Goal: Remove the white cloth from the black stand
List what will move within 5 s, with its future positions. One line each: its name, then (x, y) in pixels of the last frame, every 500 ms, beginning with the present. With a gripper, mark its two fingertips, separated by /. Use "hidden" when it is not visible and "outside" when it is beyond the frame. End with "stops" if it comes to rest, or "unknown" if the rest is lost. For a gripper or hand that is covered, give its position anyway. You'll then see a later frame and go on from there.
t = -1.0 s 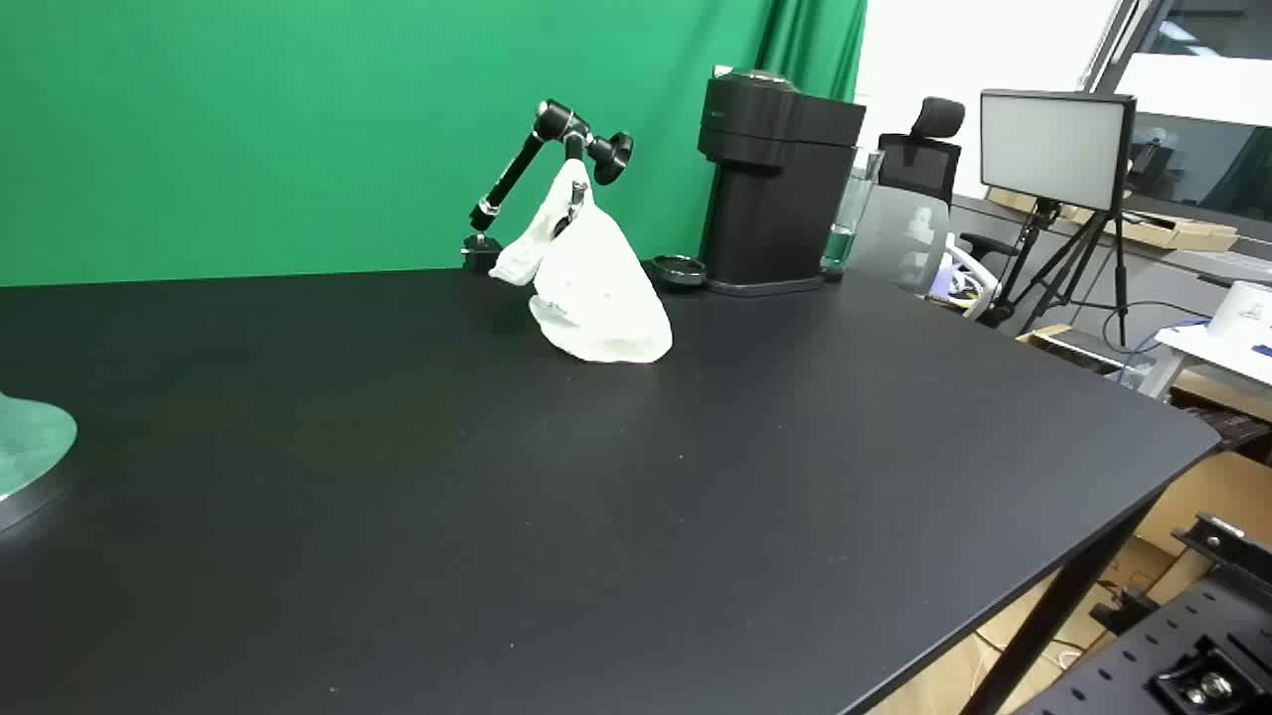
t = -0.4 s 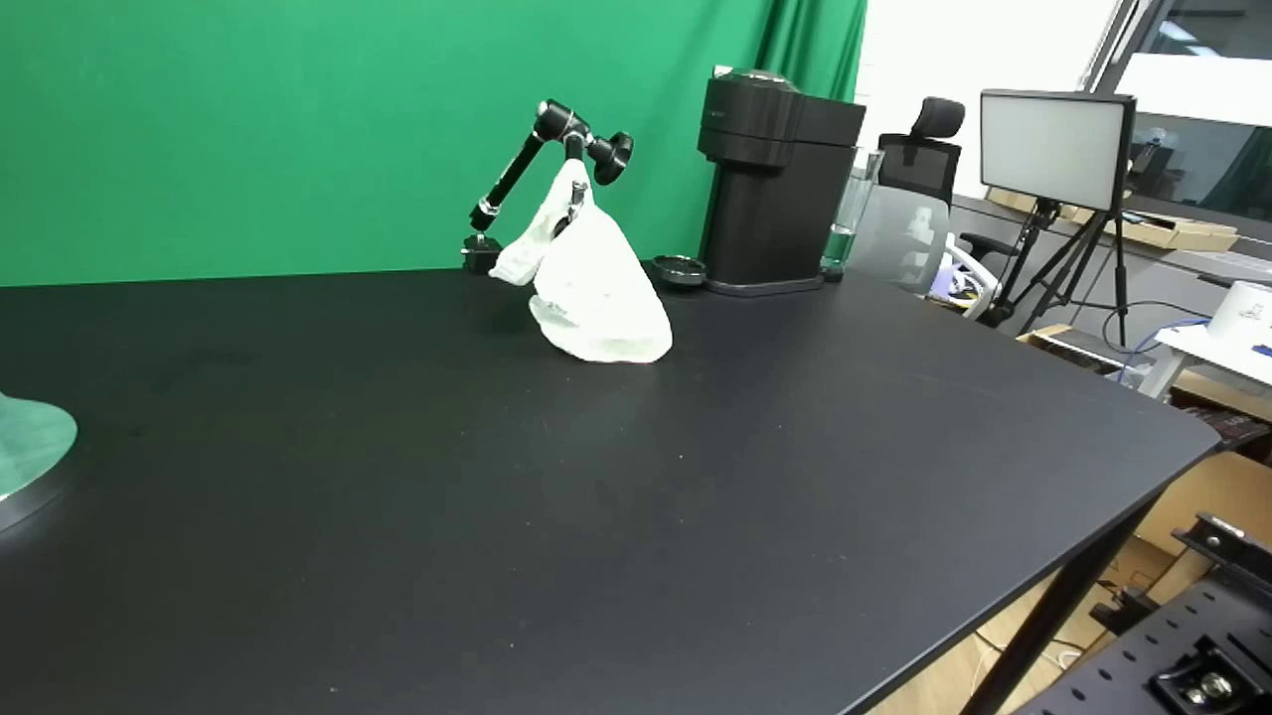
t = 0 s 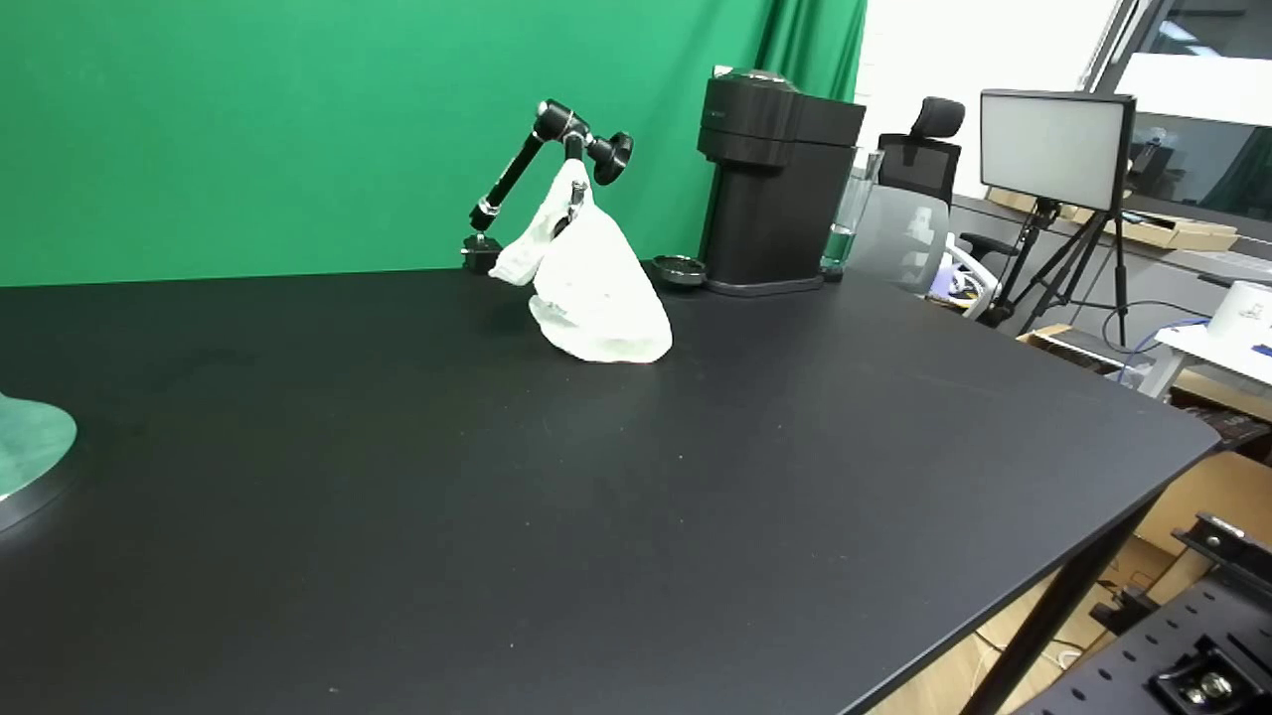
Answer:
white cloth: (588, 280) (588, 280) (588, 280) (588, 280) (588, 280) (588, 280) (588, 279) (588, 277) (619, 293) (666, 318) (713, 343)
gripper: outside (874, 34)/(835, 28) (743, 145)/(730, 138) (696, 210)/(716, 215) (650, 191)/(657, 225) (634, 201)/(623, 242) (615, 238)/(607, 260) (616, 246)/(616, 247) (685, 234)/(685, 234) (779, 247)/(779, 248) (808, 248)/(798, 262)

